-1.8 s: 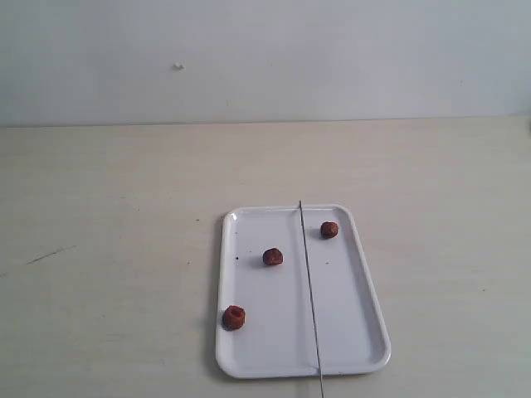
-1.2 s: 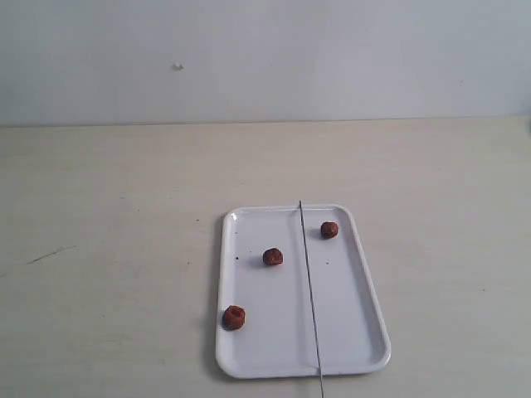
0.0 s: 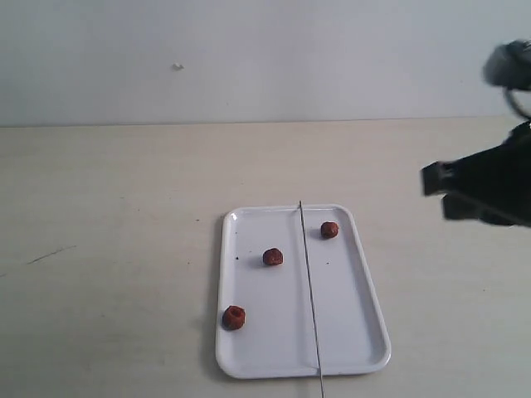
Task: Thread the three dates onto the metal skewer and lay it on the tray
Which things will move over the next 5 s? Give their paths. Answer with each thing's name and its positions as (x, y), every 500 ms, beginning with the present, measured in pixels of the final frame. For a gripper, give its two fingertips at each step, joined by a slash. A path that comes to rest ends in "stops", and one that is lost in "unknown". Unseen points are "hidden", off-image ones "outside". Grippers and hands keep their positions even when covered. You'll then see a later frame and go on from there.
thin metal skewer: (311, 298) (311, 298) (311, 298) (312, 298) (317, 294) (352, 235) (367, 137) (361, 111) (365, 109) (394, 154) (404, 208)
robot's left gripper: outside outside outside outside outside outside outside outside outside outside (121, 169)/(145, 173)
robot's right gripper: (442, 213)/(442, 213) (324, 313)/(324, 313) (292, 301)/(323, 303) (305, 305)/(325, 306) (309, 302)/(311, 302) (334, 242)/(336, 242) (369, 144)/(372, 143) (350, 109)/(352, 108) (357, 111)/(359, 110) (387, 150)/(389, 149) (398, 226)/(400, 225)

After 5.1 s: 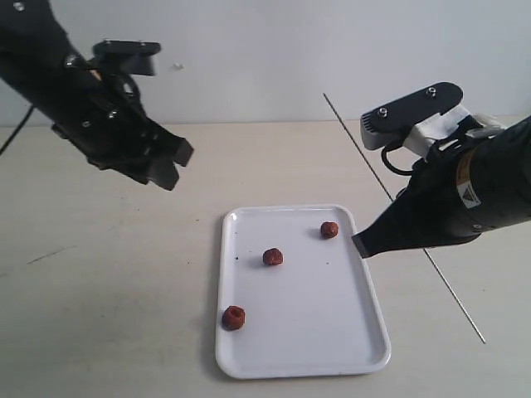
thin metal skewer: (404, 218) (437, 199) (455, 187) (450, 187) (449, 188) (449, 188) (449, 188) (449, 188) (449, 189) (447, 191) (440, 199)
dark red date: (273, 257) (273, 257) (273, 257) (273, 257) (273, 257) (273, 257) (273, 257) (269, 259) (268, 260) (266, 252) (261, 215)
robot's left gripper: (147, 178)/(174, 184) (190, 213)/(218, 227) (235, 223)/(272, 229) (261, 251)/(299, 254) (255, 252)/(293, 254) (255, 259)/(292, 261) (256, 259)/(294, 260) (260, 263)/(285, 264) (259, 263)/(284, 264) (261, 264)/(282, 265) (257, 240)/(277, 242)
robot's right gripper: (399, 225)/(401, 224) (411, 207)/(413, 207) (451, 193)/(453, 192) (446, 195)/(448, 194) (446, 195)/(448, 195) (446, 195)/(447, 195) (446, 195)/(447, 195) (445, 195)/(447, 195) (445, 196)/(447, 195) stops

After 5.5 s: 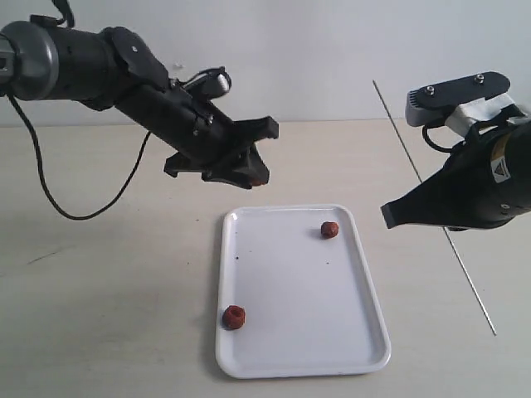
thin metal skewer: (434, 207) (328, 285) (326, 262) (327, 260) (329, 255) (325, 240) (324, 208) (324, 175) (359, 167) (403, 160) (429, 158)
dark red date: (256, 178) (246, 133) (249, 133) (254, 124) (265, 133) (270, 138) hidden hidden hidden hidden hidden
robot's left gripper: (253, 186)/(270, 181) (248, 142)/(260, 131) (250, 142)/(262, 131) (256, 134)/(268, 122) (268, 142)/(280, 131) (273, 148)/(285, 138) (311, 168)/(325, 160) (307, 172)/(336, 158) (281, 187)/(310, 188) (279, 196)/(314, 202) (301, 179)/(339, 191)
robot's right gripper: (429, 212)/(431, 212) (320, 295)/(321, 294) (315, 266)/(317, 266) (316, 265)/(317, 264) (317, 256)/(318, 256) (313, 238)/(314, 238) (311, 196)/(312, 196) (315, 184)/(317, 184) (348, 167)/(349, 167) (409, 157)/(411, 157) (421, 165)/(422, 165)

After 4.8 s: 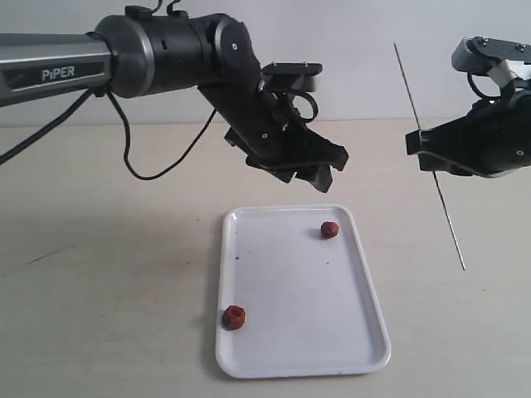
thin metal skewer: (429, 156) (428, 162) (427, 168) stops
robot's left gripper: (293, 180)/(331, 190) (296, 190)/(333, 205) (289, 197)/(327, 212) (314, 208)/(352, 219) (314, 218)/(351, 230) (313, 221)/(349, 232) (312, 224)/(346, 235) (313, 228)/(348, 238) (319, 230)/(343, 237) (320, 231)/(342, 237) (324, 231)/(338, 236)
robot's right gripper: (421, 163)/(423, 163) (420, 167)/(422, 167) (418, 173)/(420, 173) stops

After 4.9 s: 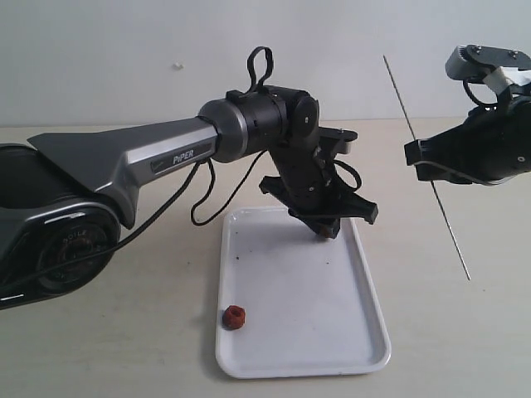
thin metal skewer: (426, 167) (421, 187) (412, 231) (364, 251) (359, 242) (361, 240) (362, 241) (363, 243) (363, 244) (363, 242) (367, 240)
dark red date: hidden hidden hidden (355, 228) (351, 218) (353, 219) (354, 220) (354, 222) (355, 223) (356, 222) (360, 221)
dark red date: (325, 231) (329, 190) (301, 126) (314, 97) (320, 96) (324, 89) (329, 90) (333, 97) (328, 97) (320, 94) (324, 97)
robot's left gripper: (323, 232)/(339, 236) (328, 193)/(343, 193) (298, 124)/(307, 115) (312, 101)/(320, 89) (318, 103)/(327, 92) (325, 91)/(333, 78) (333, 95)/(341, 83) (332, 104)/(341, 93) (332, 104)/(340, 94) (321, 99)/(329, 89) (321, 101)/(329, 91)
robot's right gripper: (418, 173)/(419, 173) (411, 189)/(412, 189) (405, 235)/(406, 235) (345, 245)/(346, 246) (342, 238)/(344, 238) (347, 238)/(348, 238) (347, 238)/(348, 238) (348, 239)/(349, 240) (348, 241)/(349, 241) (348, 241)/(350, 242) (354, 240)/(355, 240)

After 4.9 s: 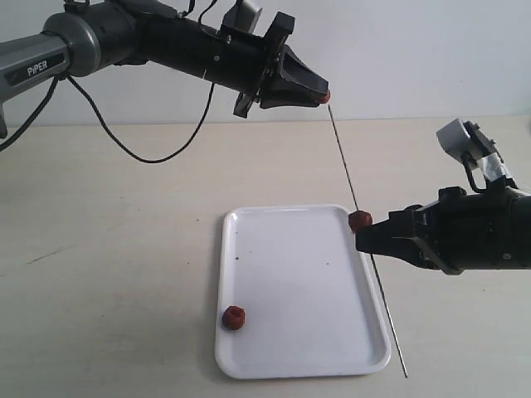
thin metal skewer: (367, 240) (366, 240) (363, 218) (363, 176) (368, 134) (357, 124) (354, 116) (357, 109) (358, 115) (370, 127) (380, 133)
dark red date: (360, 221) (358, 221) (356, 199) (356, 159) (361, 118) (356, 113) (355, 107) (357, 103) (357, 107) (369, 117) (377, 124)
dark red date: (322, 96) (334, 99) (334, 94) (339, 79) (348, 66) (354, 73) (357, 80) (358, 88) (356, 91) (366, 102) (374, 109)
robot's left gripper: (321, 101)/(329, 91) (331, 104)/(340, 94) (332, 102)/(340, 92) (334, 83)/(342, 72) (354, 71)/(362, 60) (354, 78)/(362, 67) (355, 85)/(364, 75) (353, 96)/(370, 77) (335, 97)/(351, 80) (284, 139)/(304, 135) (268, 190)/(291, 202)
robot's right gripper: (354, 240)/(355, 240) (351, 240)/(352, 240) (351, 228)/(352, 229) (348, 176)/(349, 177) (356, 132)/(357, 133) (343, 131)/(344, 132) (347, 118)/(348, 118) (348, 116)/(349, 116) (350, 117)/(351, 117) (358, 135)/(359, 135) (372, 141)/(374, 141)

